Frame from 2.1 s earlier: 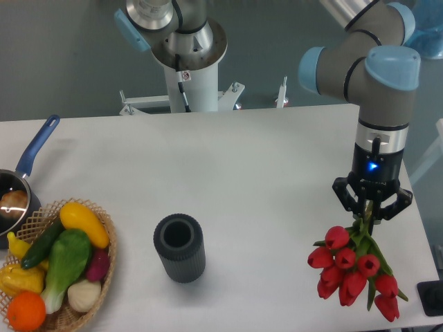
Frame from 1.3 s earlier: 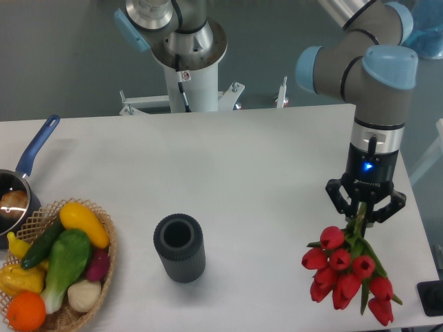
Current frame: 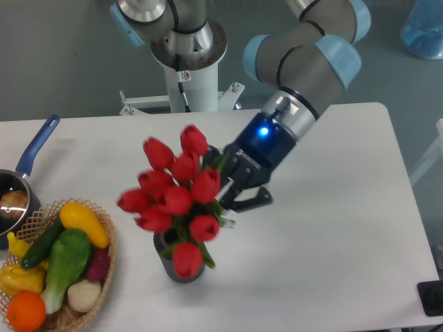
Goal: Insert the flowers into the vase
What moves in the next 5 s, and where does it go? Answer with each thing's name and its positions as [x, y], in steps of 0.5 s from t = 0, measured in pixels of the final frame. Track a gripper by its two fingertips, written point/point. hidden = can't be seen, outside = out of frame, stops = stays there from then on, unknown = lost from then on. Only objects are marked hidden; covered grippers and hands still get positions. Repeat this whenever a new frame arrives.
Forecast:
red tulip bouquet: [177, 201] [165, 177] [157, 165] [157, 166] [159, 174] [164, 177] [167, 183] [170, 188] [172, 192] [174, 197] [177, 203]
gripper: [203, 224]/[195, 217] [178, 204]/[172, 197] [173, 204]/[168, 197] [168, 205]/[163, 199] [163, 211]/[159, 204] [165, 210]/[161, 203] [169, 212]/[164, 205] [171, 219]/[167, 212] [173, 222]/[168, 215] [175, 225]/[170, 219] [178, 230]/[173, 223]

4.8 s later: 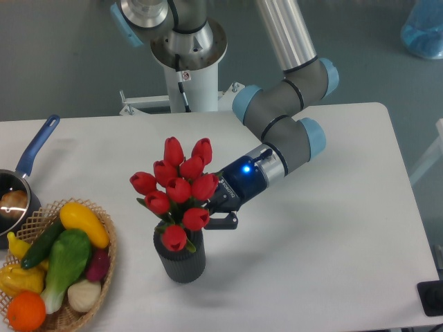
red tulip bouquet: [176, 201] [178, 205] [179, 209] [179, 211] [178, 212] [178, 213] [178, 214] [177, 214] [176, 209] [180, 209] [185, 215]
gripper: [177, 228]/[172, 221] [179, 232]/[174, 225] [183, 237]/[178, 230] [179, 235]/[174, 229] [179, 236]/[174, 230] [179, 237]/[175, 230] [180, 238]/[174, 229] [182, 239]/[174, 228] [183, 240]/[173, 227] [184, 240]/[173, 226] [186, 242]/[172, 223]

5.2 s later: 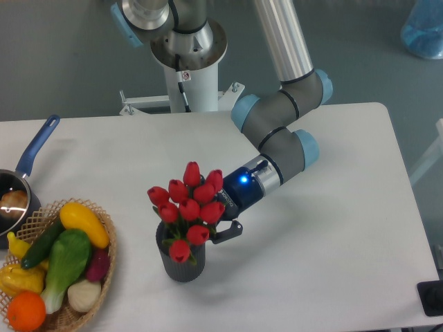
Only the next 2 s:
red tulip bouquet: [188, 218] [170, 231] [169, 234] stops
gripper: [188, 243]/[171, 220] [191, 244]/[170, 215] [203, 245]/[176, 210] [224, 234]/[194, 202] [295, 204]/[256, 182]

